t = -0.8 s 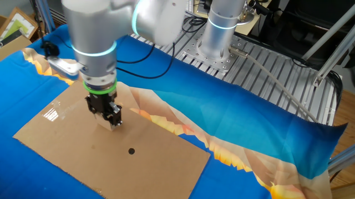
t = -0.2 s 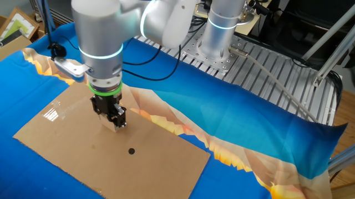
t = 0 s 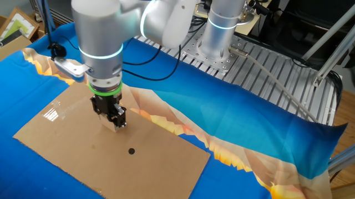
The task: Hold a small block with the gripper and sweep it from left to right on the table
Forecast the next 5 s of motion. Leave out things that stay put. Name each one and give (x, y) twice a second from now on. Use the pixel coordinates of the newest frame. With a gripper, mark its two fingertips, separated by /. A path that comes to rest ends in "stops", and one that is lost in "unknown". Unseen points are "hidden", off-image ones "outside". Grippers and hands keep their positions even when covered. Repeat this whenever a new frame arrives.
small wooden block: (113, 119) (118, 119) stops
gripper: (113, 134)/(100, 125) (117, 134)/(104, 125) (118, 133)/(105, 125) (118, 134)/(106, 125) (117, 136)/(106, 124) (120, 138)/(102, 120) (121, 133)/(103, 116) (122, 126)/(103, 110) (119, 117)/(104, 103) (118, 105)/(104, 90) (114, 89)/(101, 75)

